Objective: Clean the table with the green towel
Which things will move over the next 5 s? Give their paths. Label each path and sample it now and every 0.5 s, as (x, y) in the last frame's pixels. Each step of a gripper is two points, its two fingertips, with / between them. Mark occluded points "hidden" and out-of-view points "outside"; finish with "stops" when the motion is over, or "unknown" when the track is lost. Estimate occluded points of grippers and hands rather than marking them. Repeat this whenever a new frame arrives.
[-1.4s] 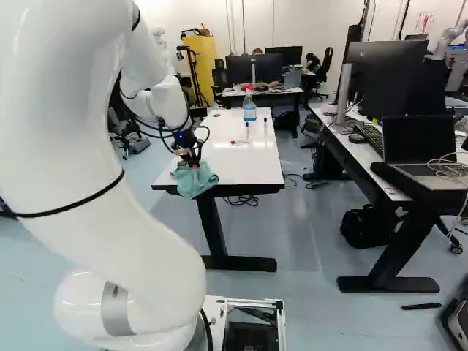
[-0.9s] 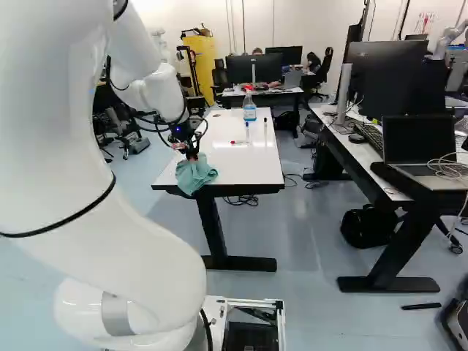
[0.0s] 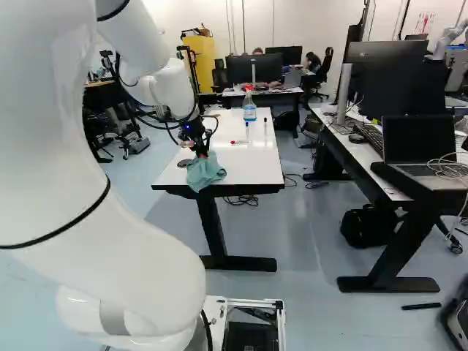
green towel: (205, 171) (210, 171) (216, 170) (225, 168) (236, 165) (247, 164) (253, 165) stops
black gripper: (202, 159)/(205, 159) (208, 159)/(211, 159) (214, 159)/(217, 159) (223, 156)/(227, 156) (235, 154)/(239, 154) (246, 153)/(250, 153) (250, 152)/(260, 153) (244, 150)/(267, 152) (237, 148)/(269, 152) (229, 148)/(261, 151) (219, 148)/(251, 150)

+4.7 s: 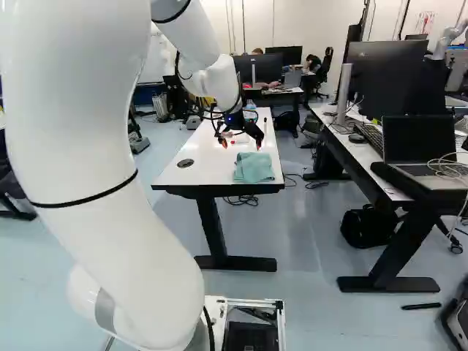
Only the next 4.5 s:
black gripper: (226, 148)/(258, 151) (215, 148)/(246, 149) (206, 149)/(238, 149) (205, 150)/(236, 149) (208, 150)/(237, 151) (216, 151)/(238, 155) (224, 152)/(239, 158) (229, 153)/(240, 160) (231, 158)/(240, 163) (231, 163)/(239, 167)

